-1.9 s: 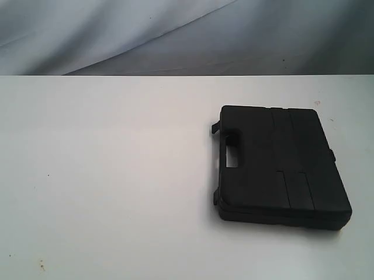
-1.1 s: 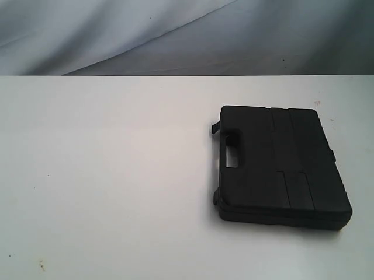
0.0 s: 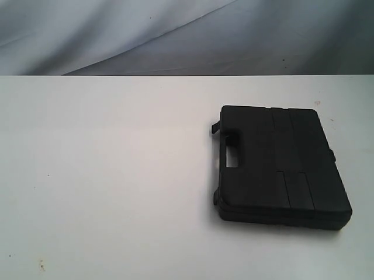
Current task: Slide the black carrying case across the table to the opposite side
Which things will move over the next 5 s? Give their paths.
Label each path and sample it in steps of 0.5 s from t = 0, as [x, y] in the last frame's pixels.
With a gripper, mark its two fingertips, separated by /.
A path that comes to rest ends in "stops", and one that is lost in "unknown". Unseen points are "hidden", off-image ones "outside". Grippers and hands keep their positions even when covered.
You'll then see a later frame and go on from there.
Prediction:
black carrying case: [279, 166] [279, 166] [279, 166] [279, 166] [279, 166] [279, 166] [279, 166] [279, 166] [279, 166] [270, 164] [248, 160]
robot's right gripper: outside [277, 108]/[277, 108] [236, 121]/[236, 121] [224, 131]/[224, 131] [223, 131]/[223, 131] [214, 135]/[227, 134] [211, 134]/[228, 134] [210, 155]/[226, 154] [215, 156]/[223, 156] [204, 155]/[211, 156] [191, 150]/[198, 151]

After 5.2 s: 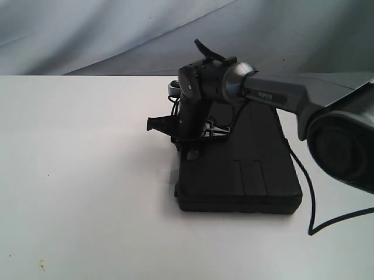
black carrying case: [236, 157] [217, 154] [214, 154] [214, 154] [219, 154] [222, 155] stops
robot's right gripper: [177, 148]/[184, 149] [155, 147]/[162, 148] [154, 147]/[161, 148] [145, 148]/[163, 150] [154, 145]/[173, 146] [151, 117]/[168, 116] [157, 119]/[157, 119] [189, 123]/[189, 123] [267, 120]/[267, 120] [332, 122]/[332, 122] outside

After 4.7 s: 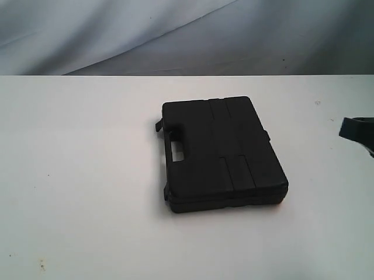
robot's right gripper: [359, 125]/[359, 125] outside outside outside stops

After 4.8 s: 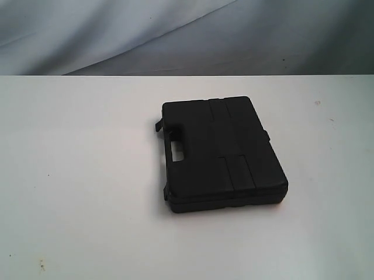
black carrying case: [222, 155] [222, 155] [222, 155] [222, 155] [222, 155] [222, 155] [222, 155] [222, 155] [222, 155] [219, 156] [207, 159]
robot's left gripper: outside outside [36, 143]/[36, 143] [86, 151]/[86, 151] [122, 148]/[122, 148] [152, 134]/[152, 134] [161, 140]/[176, 139] [166, 144]/[180, 144] [166, 156]/[180, 156] [169, 156]/[178, 155] [165, 156]/[172, 156]

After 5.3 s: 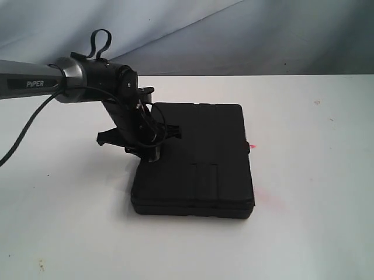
black carrying case: [195, 160] [159, 160] [133, 160] [106, 159] [98, 159] stops
robot's left gripper: [148, 158]/[155, 158] [116, 159]/[122, 159] [81, 159]/[88, 159] [57, 159]/[64, 159] [56, 159]/[63, 159] [51, 158]/[66, 158] [46, 155]/[68, 156] [32, 133]/[57, 133] outside/[7, 141] outside outside

